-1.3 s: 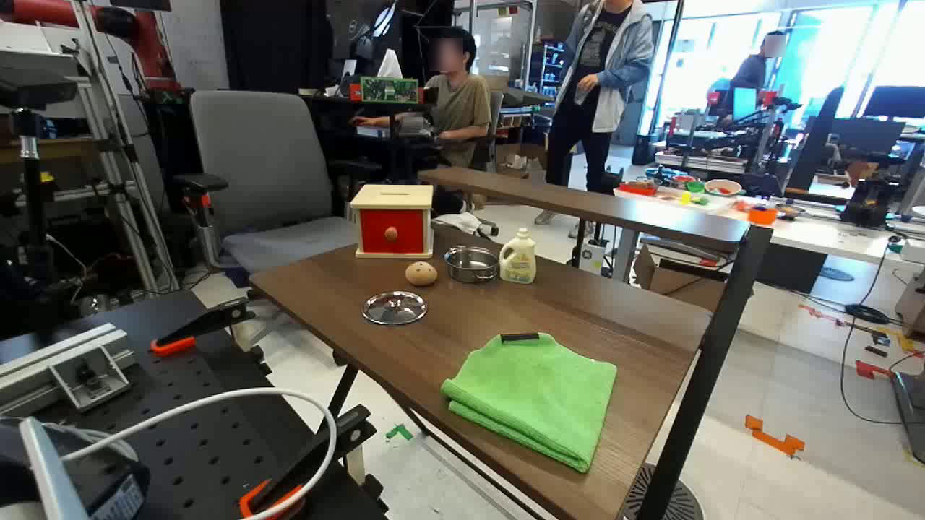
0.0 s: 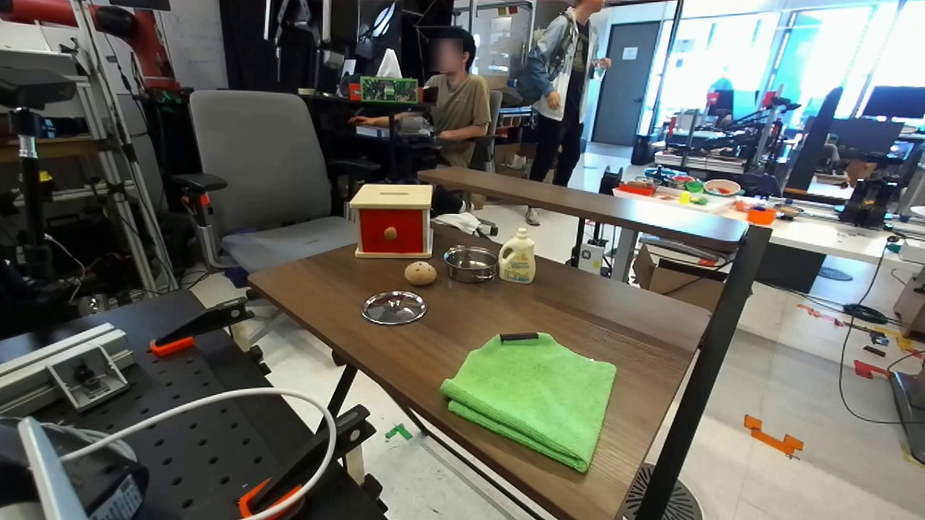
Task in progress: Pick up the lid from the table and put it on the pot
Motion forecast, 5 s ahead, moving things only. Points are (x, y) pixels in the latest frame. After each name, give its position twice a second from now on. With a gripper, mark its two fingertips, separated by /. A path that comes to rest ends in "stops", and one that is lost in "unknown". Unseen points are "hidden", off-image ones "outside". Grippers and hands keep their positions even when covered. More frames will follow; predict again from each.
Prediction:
gripper: (326, 92)/(291, 87) (338, 182)/(312, 171) (387, 231)/(368, 221) (412, 255)/(394, 243) (410, 257)/(392, 245) (404, 269)/(389, 254) (400, 293)/(388, 275) (397, 306)/(389, 287) (396, 311)/(391, 297) stops

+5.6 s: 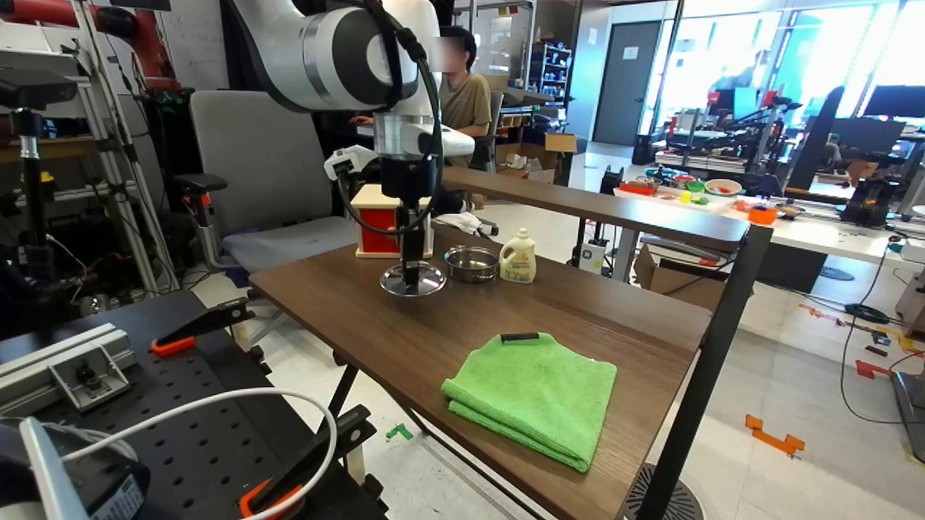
round steel lid: (413, 279) (436, 260) (450, 253) (462, 248) (469, 249) (471, 251) stops
gripper: (411, 281)/(410, 276) (434, 262)/(432, 257) (450, 252)/(447, 248) (461, 248)/(458, 244) (469, 251)/(466, 248) (473, 251)/(469, 248) (472, 252)/(468, 249) (475, 250)/(472, 248) (478, 250)/(472, 246) (484, 247)/(472, 240) (476, 239)/(464, 234)

